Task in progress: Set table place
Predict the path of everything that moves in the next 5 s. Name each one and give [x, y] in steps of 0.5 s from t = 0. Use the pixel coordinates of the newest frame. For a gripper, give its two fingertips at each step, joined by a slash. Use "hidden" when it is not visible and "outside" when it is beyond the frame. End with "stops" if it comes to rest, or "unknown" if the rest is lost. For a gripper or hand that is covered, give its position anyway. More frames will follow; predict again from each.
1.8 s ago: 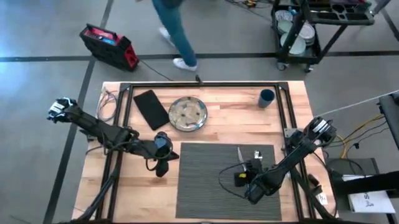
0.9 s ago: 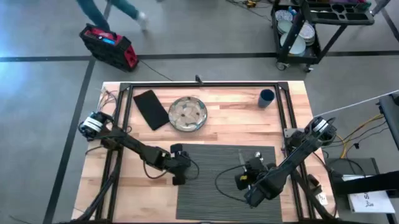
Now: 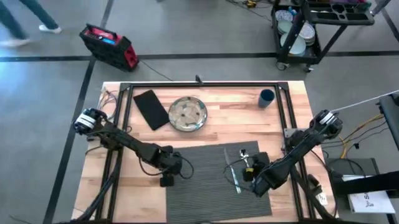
spoon with light blue handle: [249, 170] [249, 170] [251, 171] [251, 171] [252, 174] stops
right gripper: [253, 161]/[259, 161] [244, 162]/[252, 161] [244, 165]/[252, 163] [246, 166]/[250, 164] [250, 166]/[253, 166] [252, 167]/[256, 167] [252, 167]/[256, 167] [251, 168]/[256, 167] [250, 167]/[256, 166] [243, 167]/[251, 165] [235, 171]/[243, 168]

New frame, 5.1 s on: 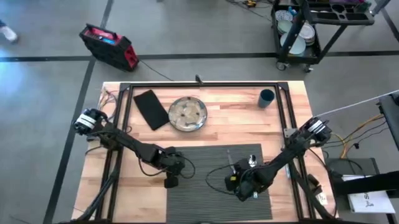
right gripper: [233, 172]/[241, 169] [233, 174]/[239, 172] [234, 175]/[238, 174] [236, 177]/[241, 176] [238, 179]/[243, 178] [238, 182]/[243, 181] [238, 184]/[245, 182] [239, 186]/[246, 184] stops

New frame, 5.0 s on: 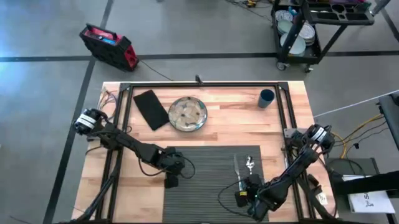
round metal plate: [188, 114] [188, 114] [188, 114] [188, 114] [188, 114] [188, 113] [189, 113] [192, 120] [197, 131] [201, 143] [203, 155]
left gripper: [172, 169]/[172, 166] [174, 163]/[173, 159] [172, 152]/[172, 147] [170, 141]/[172, 134] [168, 130]/[171, 122] [170, 127]/[172, 121] [172, 124]/[174, 120] [175, 126]/[177, 124] [179, 132]/[181, 130] [184, 138]/[185, 136] [187, 147]/[189, 145]
right gripper: [240, 188]/[247, 187] [243, 184]/[249, 182] [243, 182]/[250, 181] [243, 181]/[250, 179] [243, 180]/[250, 178] [243, 179]/[250, 177] [243, 178]/[249, 176] [243, 177]/[250, 175] [243, 176]/[250, 174] [243, 176]/[250, 174] [242, 171]/[249, 169]

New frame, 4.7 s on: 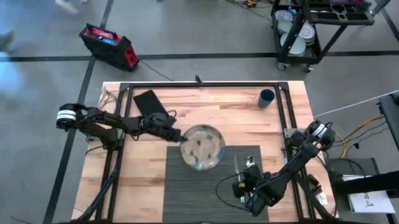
gray ribbed placemat: [214, 184] [215, 183] [215, 182] [216, 180] [218, 177] [218, 177] [222, 178] stops
round metal plate: [203, 147] [204, 161] [205, 174] [206, 183] [208, 178] [209, 177] [212, 179] stops
knife with light blue handle: [239, 178] [239, 177] [240, 176] [241, 175] [243, 173] [243, 173] [246, 174] [249, 174] stops
spoon with light blue handle: [252, 177] [252, 177] [252, 176] [253, 175] [254, 174] [254, 174] [257, 174] [260, 173] stops
left gripper: [185, 141]/[187, 139] [189, 151]/[191, 149] [192, 162]/[194, 159] [195, 168]/[197, 166] [193, 161]/[197, 158] [178, 161]/[183, 156] [176, 166]/[178, 162] [178, 168]/[179, 164] [178, 168]/[179, 164] [178, 168]/[179, 164] [182, 167]/[182, 164]
right gripper: [243, 175]/[250, 174] [242, 169]/[248, 167] [240, 162]/[246, 160] [239, 157]/[245, 155] [238, 159]/[243, 157] [229, 165]/[234, 162] [225, 168]/[229, 165] [222, 163]/[225, 160] [218, 160]/[220, 156] [216, 158]/[219, 154] [219, 160]/[223, 155]

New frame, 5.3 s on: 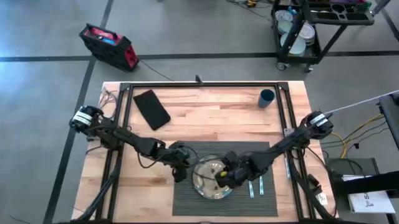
left gripper: [186, 166]/[187, 162] [197, 163]/[197, 160] stops
right gripper: [224, 163]/[228, 156] [246, 168]/[254, 165] [251, 170]/[259, 168] [249, 168]/[257, 166] [242, 160]/[250, 157] [240, 158]/[248, 155] [242, 156]/[250, 153] [243, 154]/[251, 152] [262, 146]/[270, 143] [273, 151]/[281, 148] [277, 152]/[285, 150]

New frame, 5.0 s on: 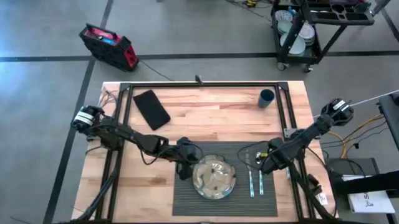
fork with light blue handle: [286, 160] [286, 160] hidden hidden hidden hidden hidden hidden [256, 144] [224, 130] [206, 116]
left gripper: [198, 162]/[198, 159] [198, 162]/[198, 159] [198, 162]/[198, 159] [198, 162]/[198, 159] [197, 162]/[197, 159] [197, 162]/[197, 159] [196, 162]/[196, 159] [187, 160]/[187, 157] [176, 157]/[176, 154] [166, 152]/[166, 150] [161, 149]/[161, 147]
right gripper: [277, 152]/[285, 150] [281, 157]/[289, 155] [282, 158]/[288, 157] [283, 159]/[288, 158] [282, 158]/[286, 158] [281, 157]/[284, 156] [279, 156]/[282, 155] [268, 149]/[272, 148] [256, 141]/[259, 140] [222, 127]/[225, 125] [204, 115]/[206, 113]

